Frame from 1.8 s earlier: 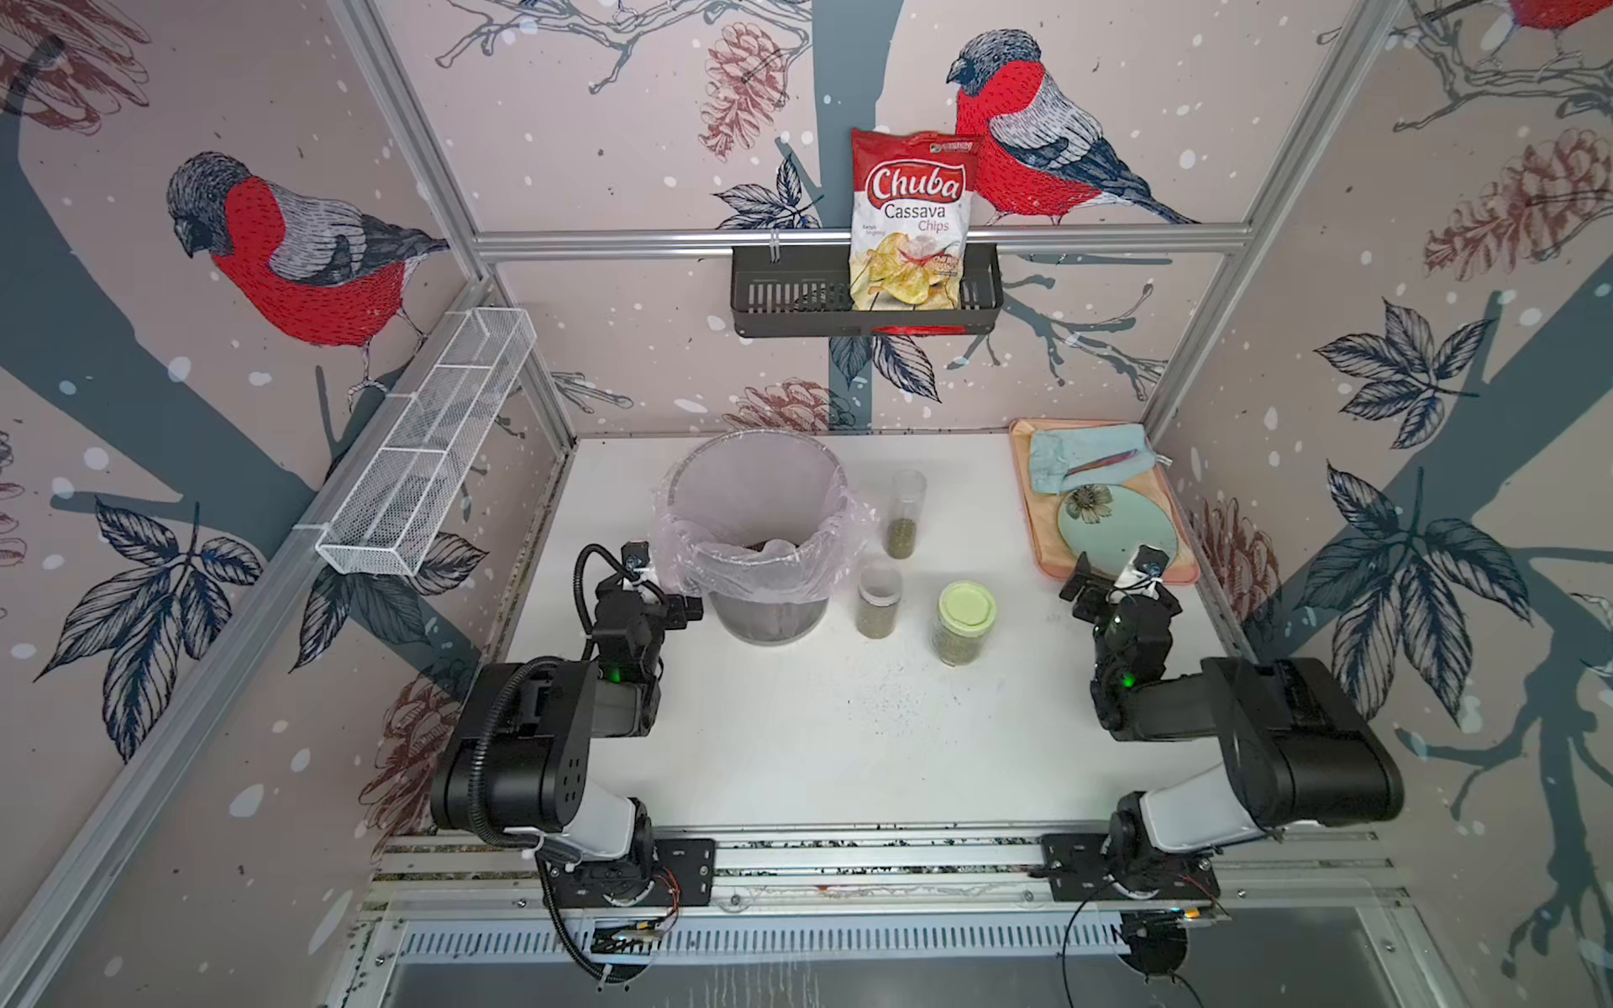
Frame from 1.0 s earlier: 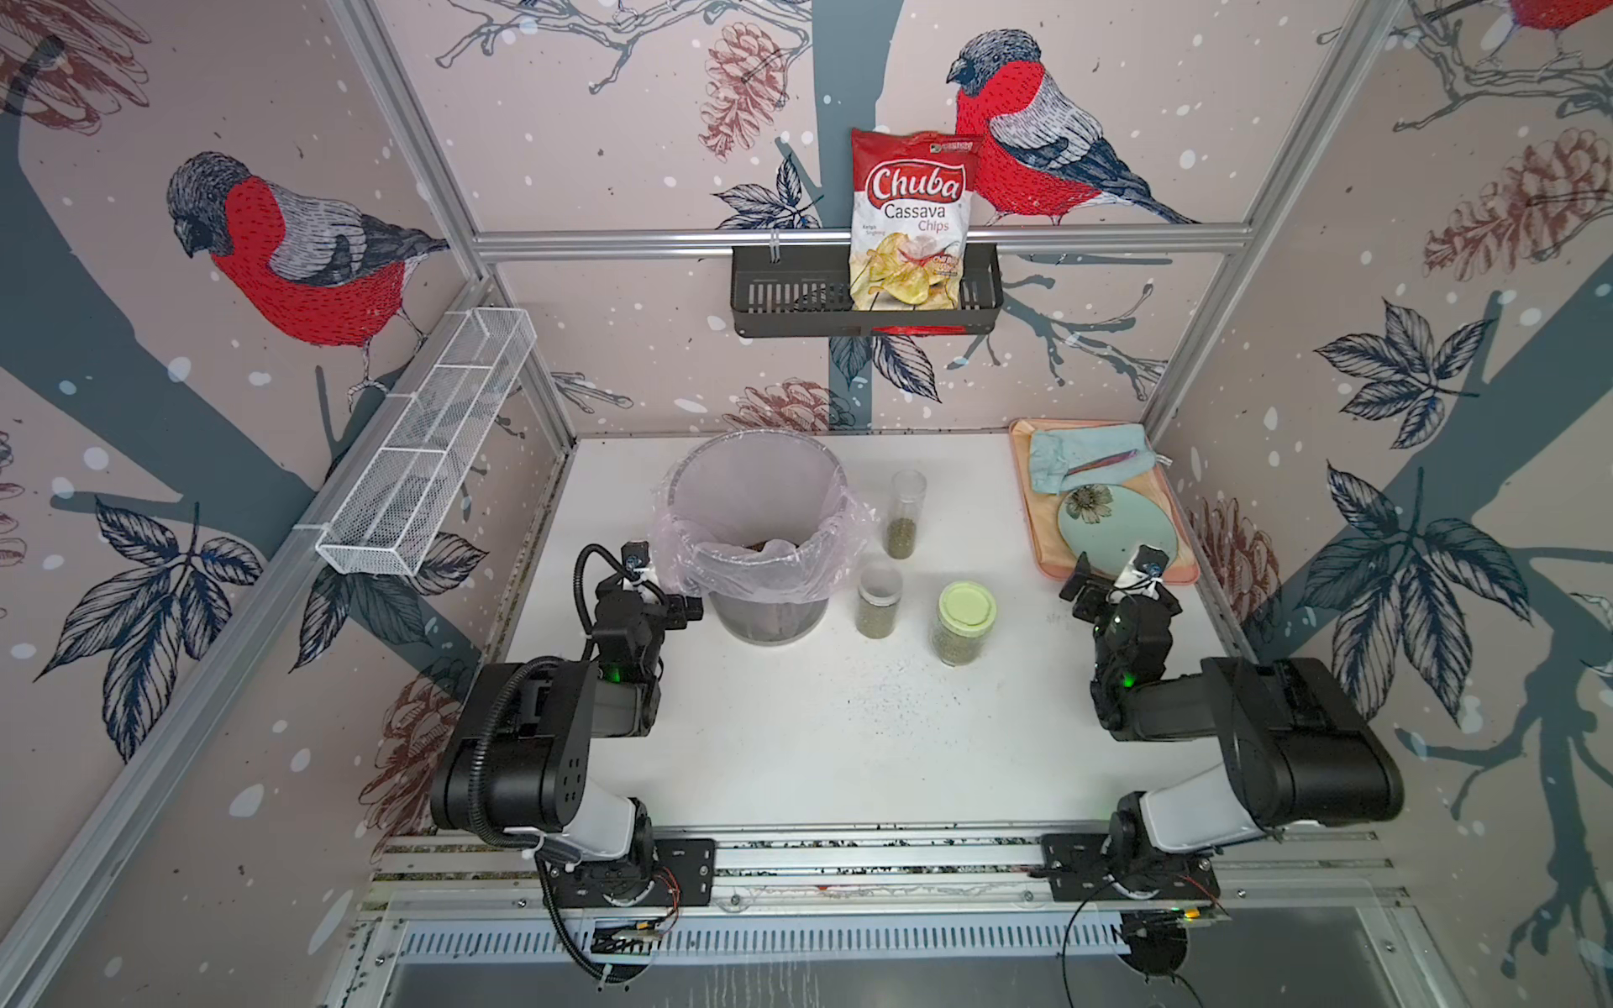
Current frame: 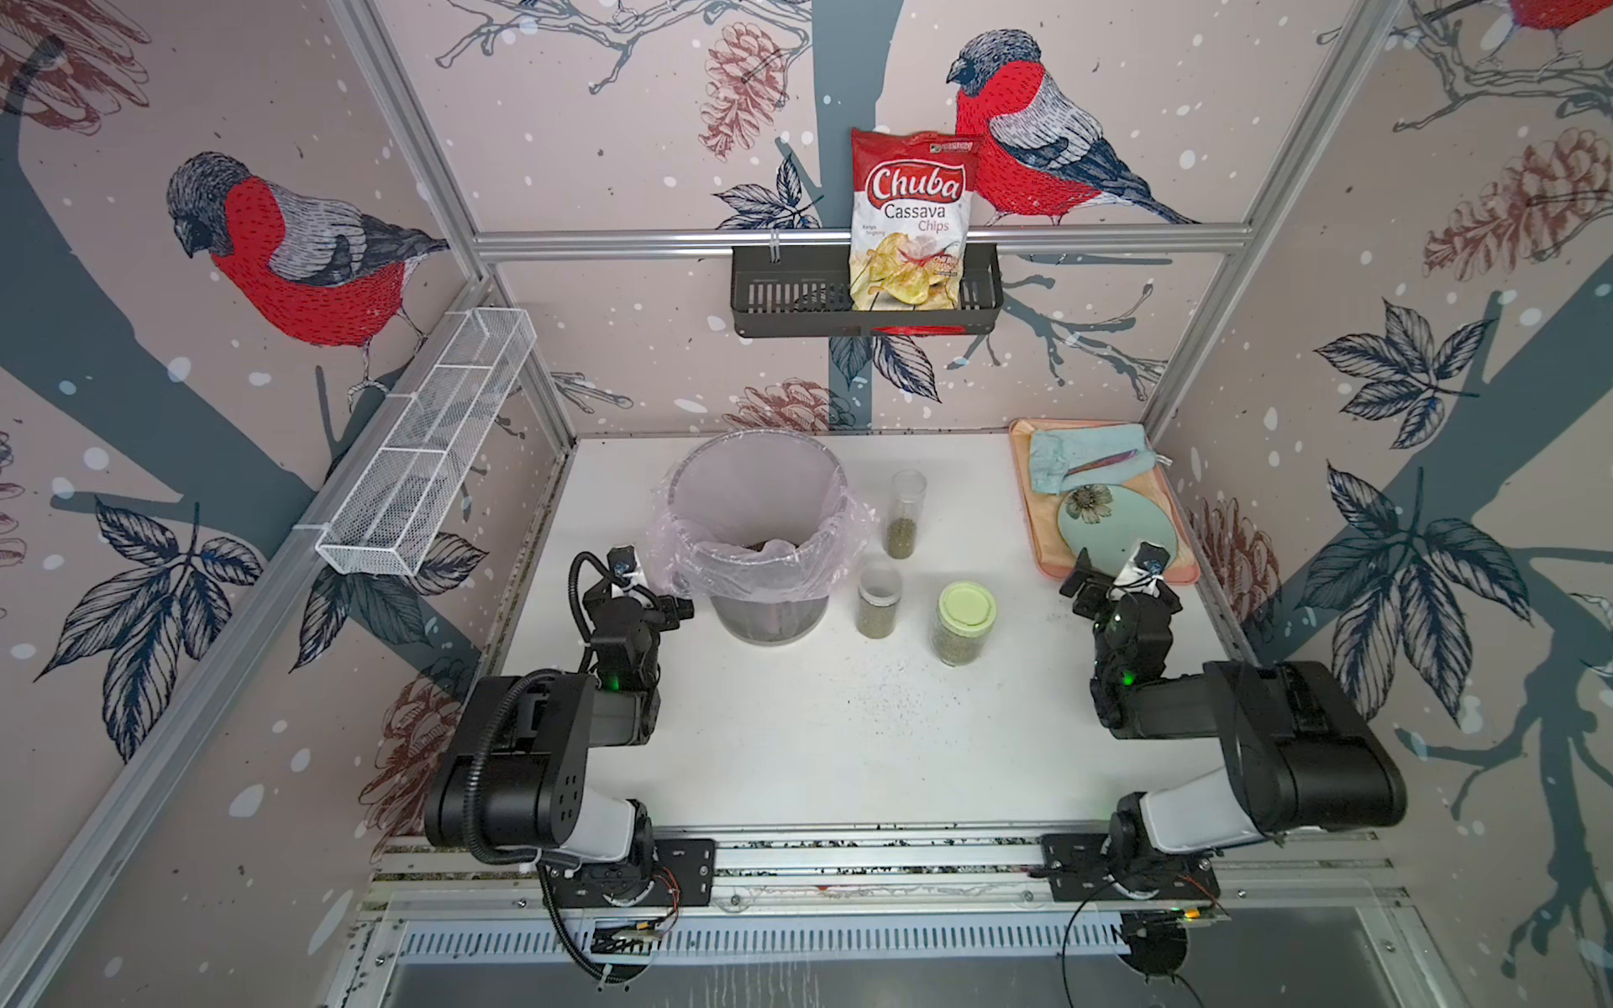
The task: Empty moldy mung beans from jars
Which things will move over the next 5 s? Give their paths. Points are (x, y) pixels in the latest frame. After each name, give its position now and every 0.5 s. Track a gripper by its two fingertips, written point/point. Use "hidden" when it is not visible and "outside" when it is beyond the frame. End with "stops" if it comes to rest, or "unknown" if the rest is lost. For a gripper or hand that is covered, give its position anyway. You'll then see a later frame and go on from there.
robot's left gripper: (610, 575)/(674, 565) (562, 591)/(624, 560) (569, 590)/(632, 561) (603, 570)/(669, 552) (586, 617)/(651, 590) (558, 666)/(613, 618) (546, 607)/(596, 551) (561, 559)/(614, 510) (620, 420)/(683, 390) (671, 336)/(742, 310) (682, 411)/(754, 396)
robot's right gripper: (1085, 553)/(1148, 574) (1086, 515)/(1152, 539) (1000, 445)/(1066, 458) (892, 443)/(955, 424) (824, 465)/(884, 435) (815, 470)/(873, 440) (845, 458)/(901, 433) (895, 434)/(949, 422) (926, 418)/(977, 411) (919, 413)/(958, 412) (895, 441)/(940, 437)

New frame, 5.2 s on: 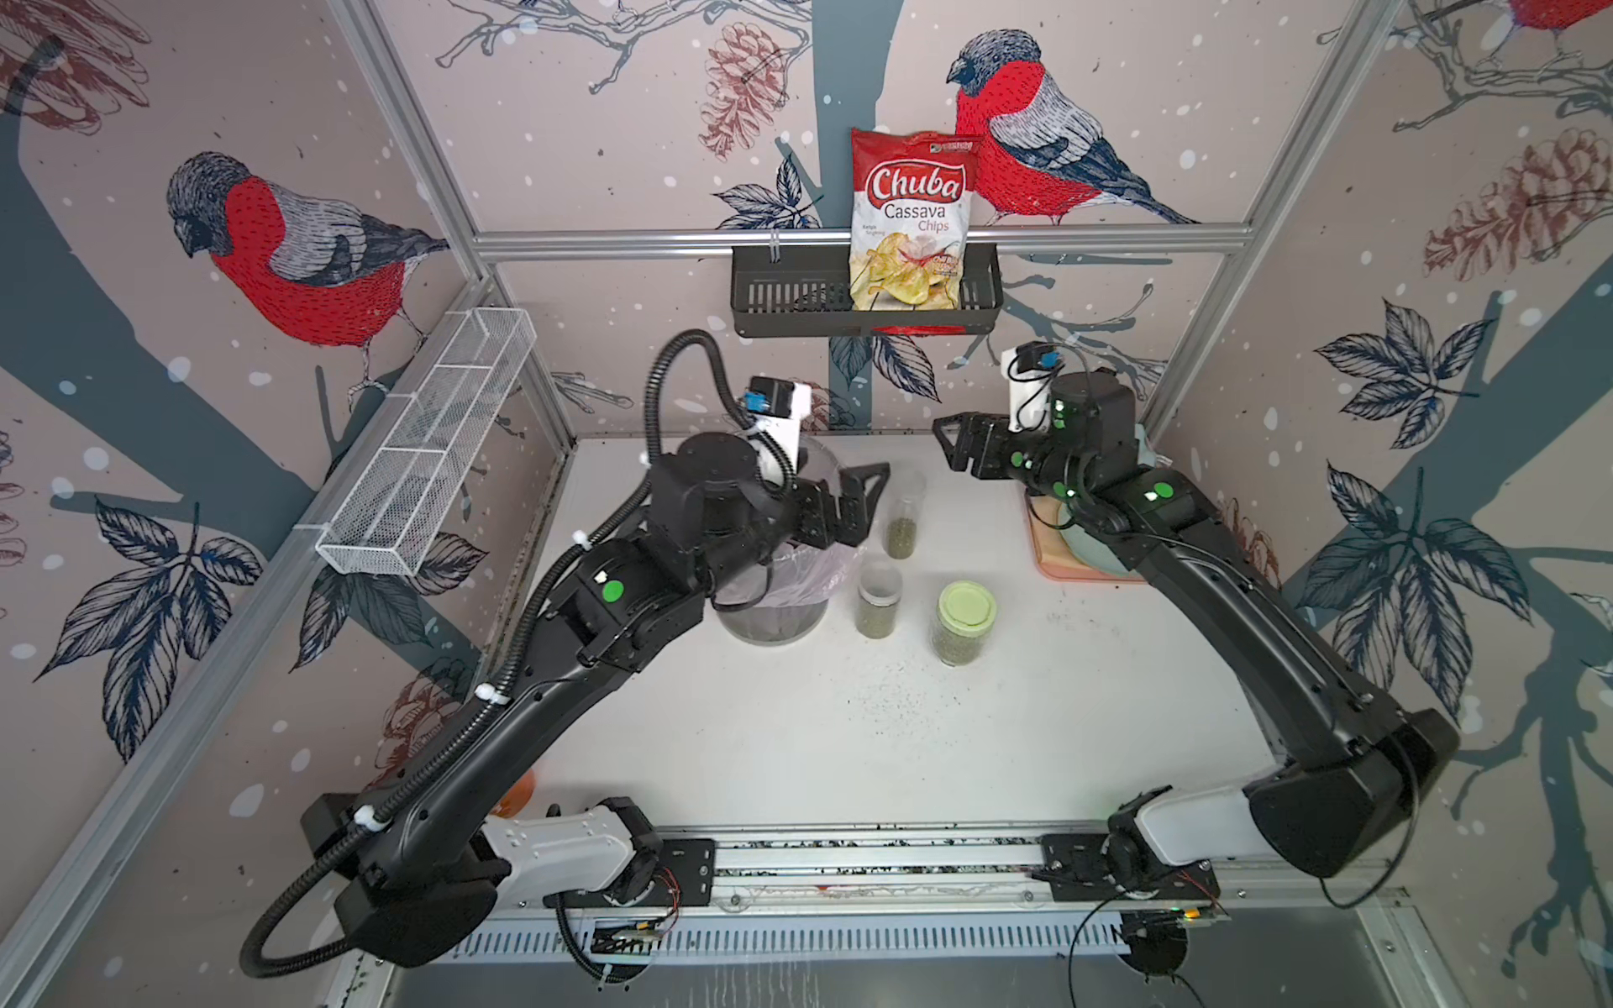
robot's left gripper: (807, 453)/(884, 470) (868, 647)/(945, 684) (736, 706)/(784, 696) (752, 679)/(754, 678) (761, 648)/(764, 647) (762, 625)/(765, 624) (750, 622)/(753, 621) (721, 654)/(781, 637) (761, 651)/(825, 651) (780, 609)/(852, 623) (725, 542)/(809, 562)
robot's right gripper: (936, 425)/(985, 427) (1049, 400)/(1102, 420) (1045, 403)/(1095, 424) (1037, 403)/(1084, 423) (1034, 404)/(1081, 424) (1025, 407)/(1072, 425) (1031, 403)/(1081, 423) (1030, 410)/(1091, 441) (1042, 405)/(1105, 435) (1028, 355)/(1087, 378) (927, 436)/(979, 439)

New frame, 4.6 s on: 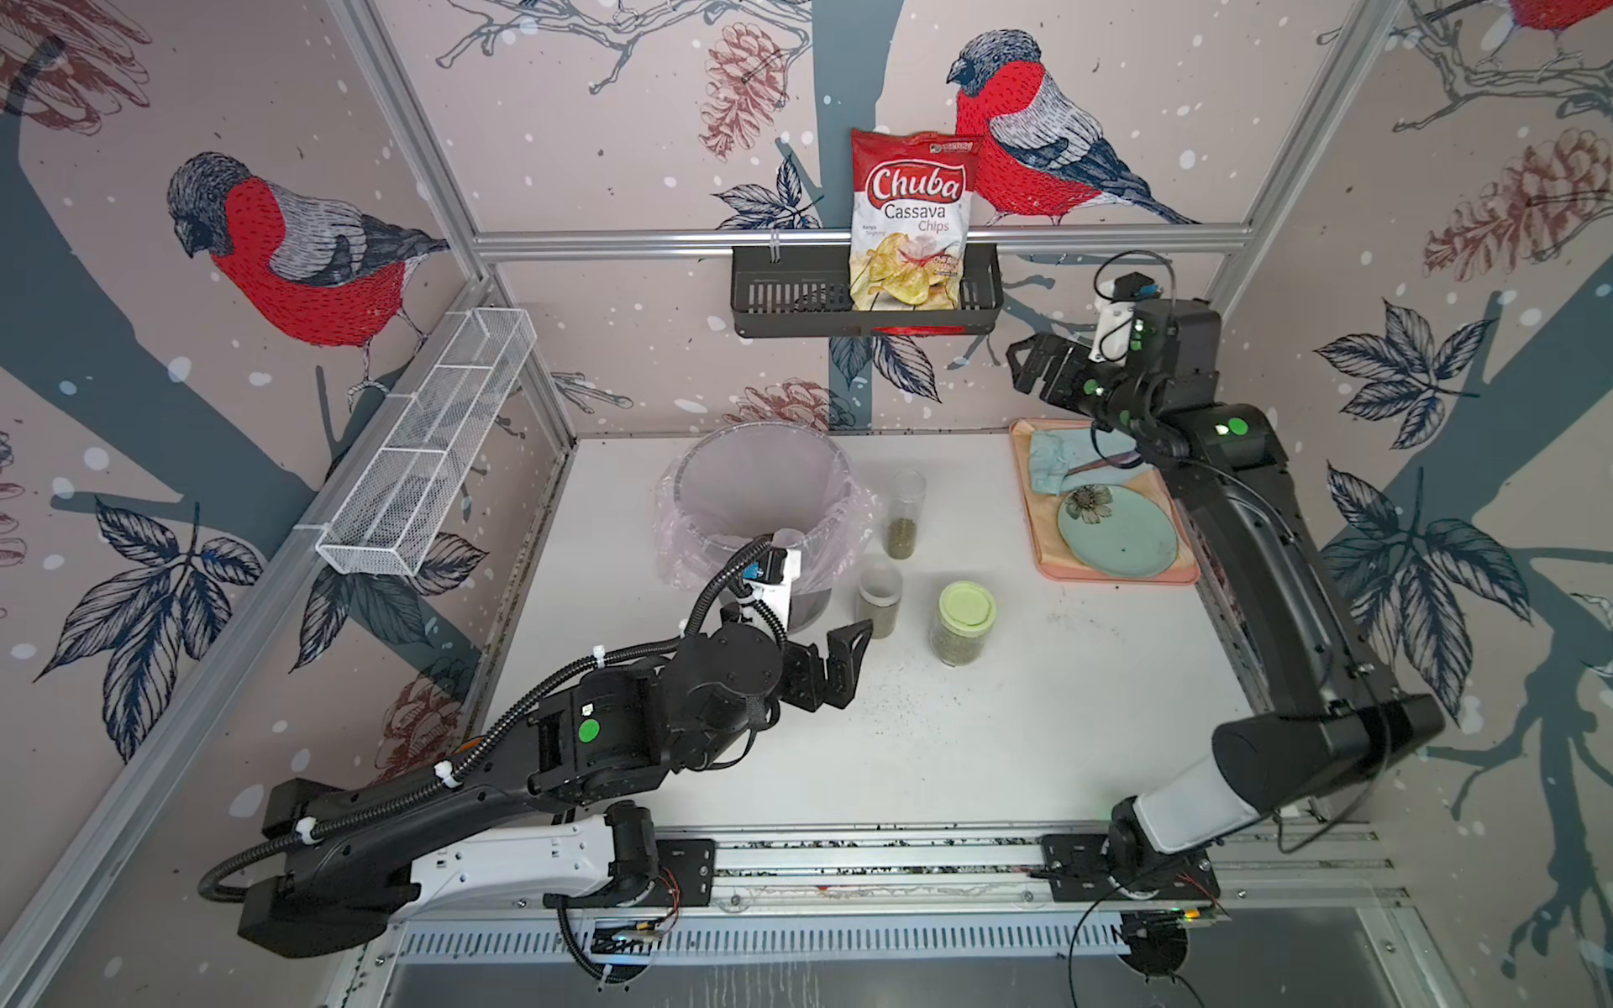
tall clear jar of mung beans: (905, 517) (905, 517) (905, 517) (905, 517) (905, 517) (905, 517) (913, 512) (934, 501) (951, 498) (963, 501) (950, 524)
translucent jar lid: (910, 479) (910, 479) (910, 479) (910, 479) hidden hidden hidden hidden hidden (999, 476) (993, 498)
robot's left gripper: (792, 601)/(867, 622) (694, 523)/(781, 534) (663, 483)/(754, 482) (680, 480)/(765, 480) (687, 484)/(770, 484) (682, 485)/(765, 484) (684, 487)/(767, 486) (705, 479)/(786, 485) (789, 490)/(860, 521) (841, 522)/(902, 574) (861, 553)/(913, 614)
robot's right gripper: (1007, 352)/(1067, 372) (914, 447)/(966, 448) (880, 473)/(932, 470) (885, 483)/(935, 479) (882, 493)/(928, 488) (883, 499)/(924, 495) (890, 498)/(922, 495) (914, 484)/(947, 483) (958, 454)/(995, 457) (987, 491)/(1023, 494) (985, 513)/(1018, 514)

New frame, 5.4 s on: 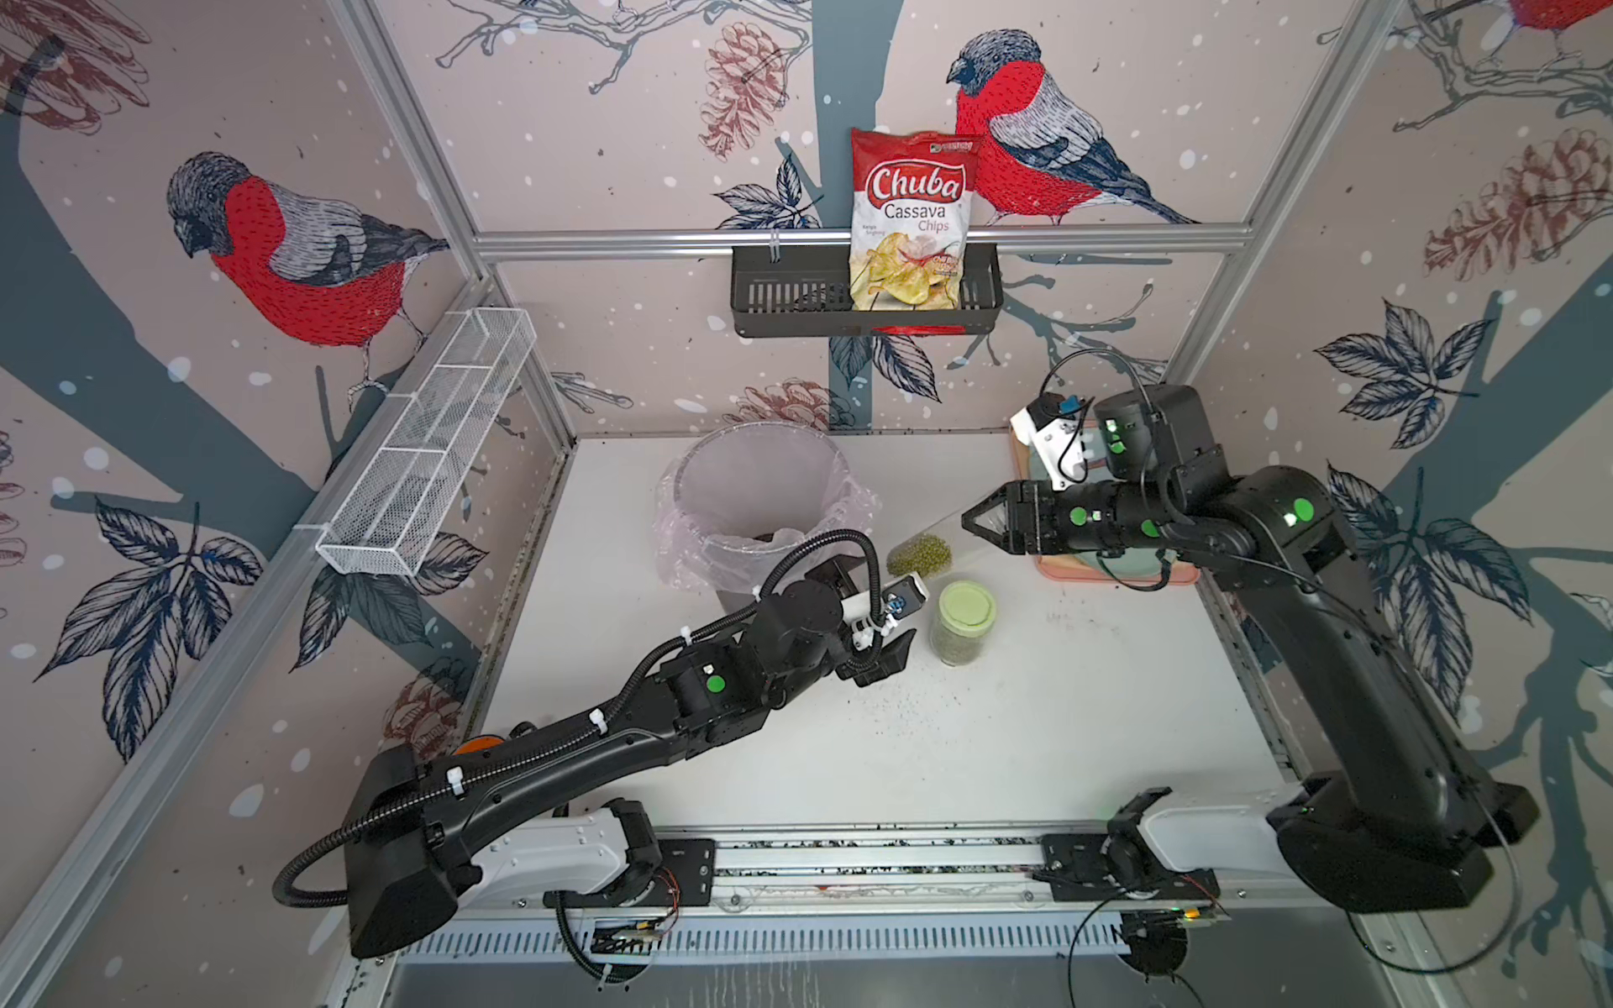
tall clear jar of mung beans: (940, 542) (929, 553) (917, 564) stops
translucent jar lid: (988, 517) (974, 528) (960, 539) (953, 540) (947, 541) (940, 542) (938, 542) (932, 534) (938, 517) stops
robot's left gripper: (867, 558)/(908, 626) (870, 547)/(913, 613) (870, 545)/(916, 610) (878, 553)/(913, 601) (881, 556)/(913, 601) (882, 564)/(901, 590) (881, 563)/(899, 588) (877, 565)/(896, 590) stops
robot's right gripper: (964, 521)/(996, 521) (947, 546)/(979, 544) (936, 546)/(967, 544) (928, 542)/(960, 540) (921, 546)/(953, 543) (917, 549)/(949, 546) (916, 547)/(949, 543) (909, 540)/(954, 535) (912, 515)/(961, 510) (931, 522)/(980, 517) (927, 528)/(965, 524)

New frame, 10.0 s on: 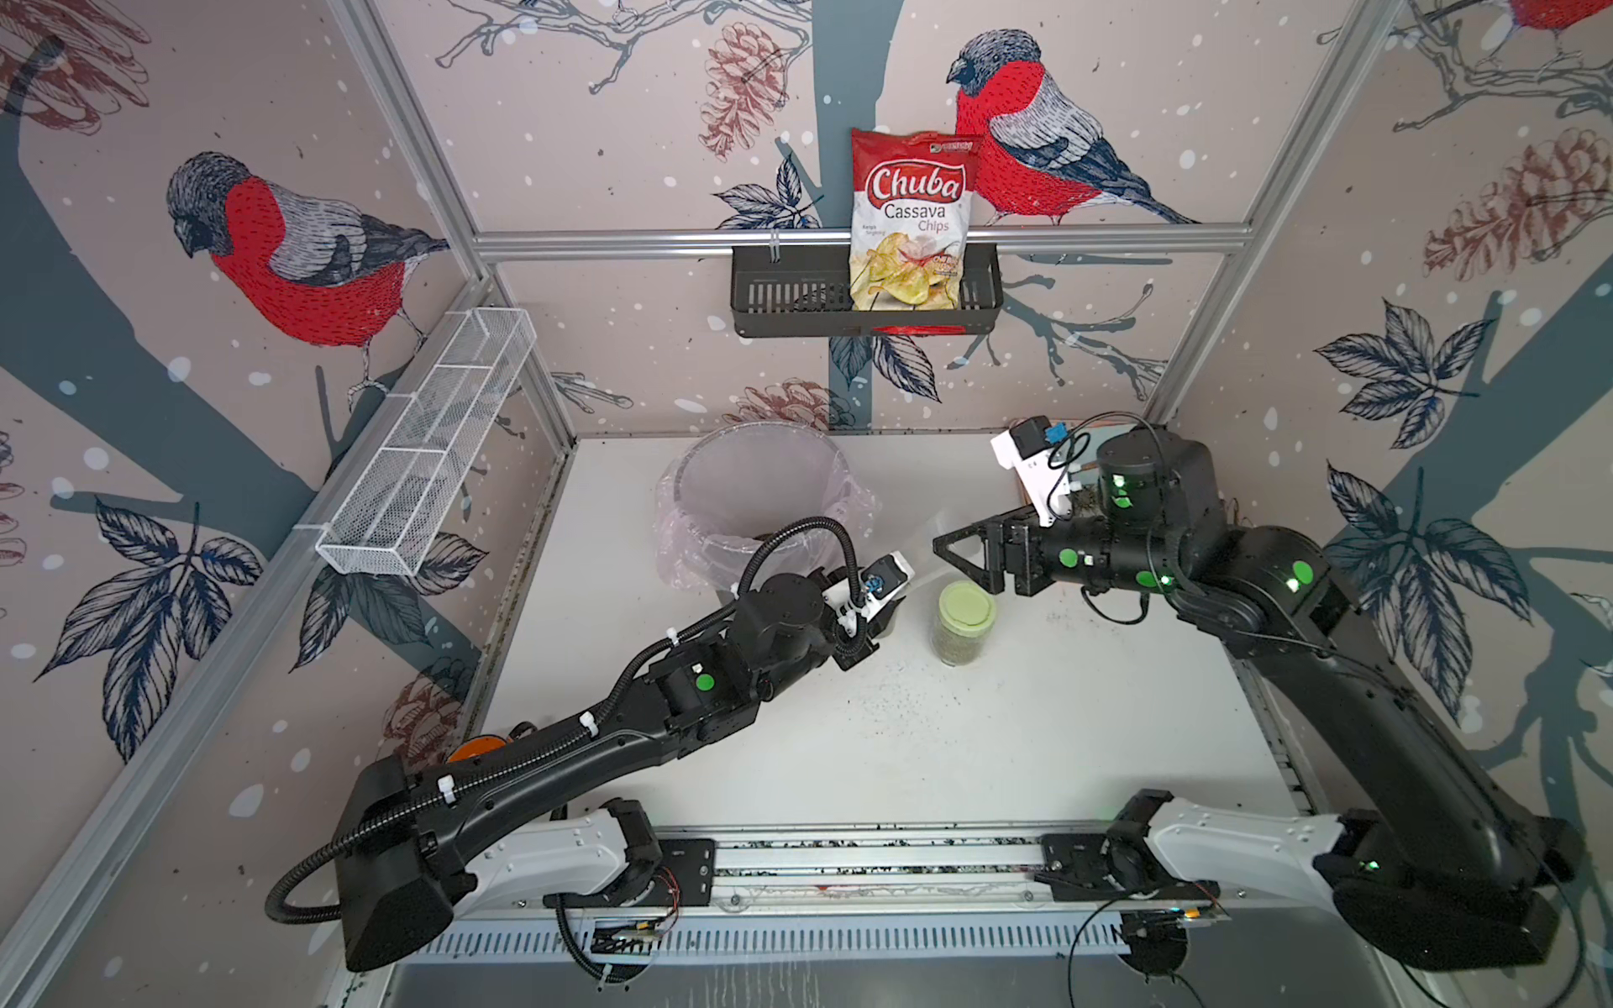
translucent jar lid: (955, 532) (952, 526) (948, 524) (948, 527) (945, 524) (948, 529) (951, 529) (965, 515) (985, 490) (1009, 434) (1013, 408)
robot's right gripper: (935, 545)/(972, 531) (948, 556)/(986, 542) (950, 555)/(988, 539) (927, 532)/(968, 518) (921, 523)/(958, 510) (926, 530)/(954, 519) (929, 531)/(956, 519) (932, 530)/(955, 518) (959, 493)/(981, 484) (991, 427)/(1020, 429) (990, 408)/(1018, 415)

